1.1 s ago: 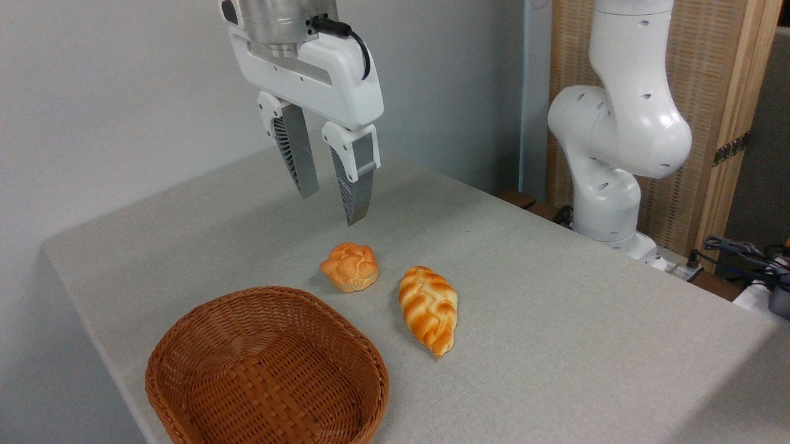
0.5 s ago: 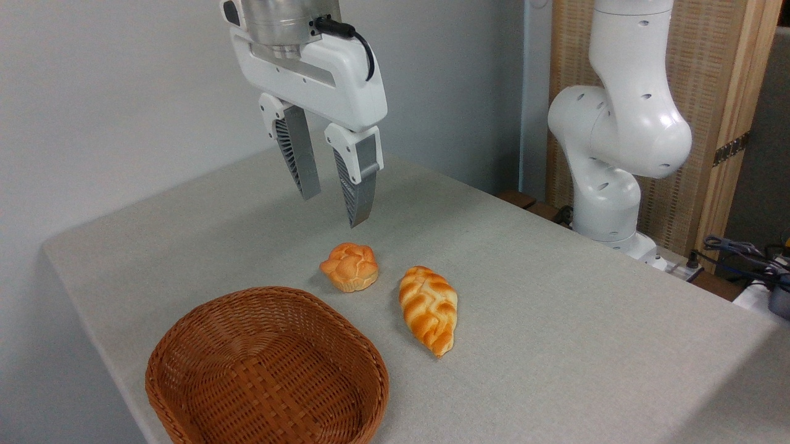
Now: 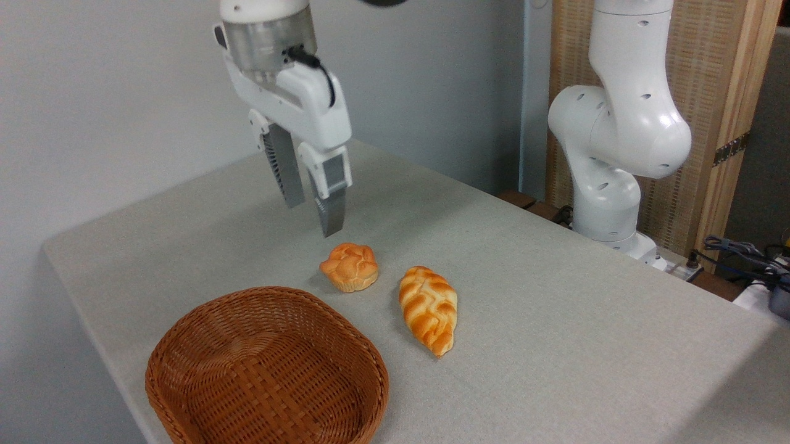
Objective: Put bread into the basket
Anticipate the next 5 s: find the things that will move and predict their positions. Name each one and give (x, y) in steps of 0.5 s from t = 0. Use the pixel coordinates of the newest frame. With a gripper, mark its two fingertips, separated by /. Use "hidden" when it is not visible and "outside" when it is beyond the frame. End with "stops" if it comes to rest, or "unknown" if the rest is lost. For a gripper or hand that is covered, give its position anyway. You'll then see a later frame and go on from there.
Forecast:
round knotted bread roll: (351, 266) (351, 266) (351, 267) (347, 266) (339, 246) (307, 242) (255, 298) (237, 366) stops
white gripper with gray fingers: (295, 205)/(333, 232) (325, 223)/(346, 249) (339, 248)/(351, 270) (343, 263)/(350, 281) (335, 244)/(342, 259) (301, 237)/(309, 250) (246, 283)/(254, 303) (220, 329)/(228, 359) (228, 296)/(249, 323) (270, 235)/(308, 263) (279, 221)/(320, 247)

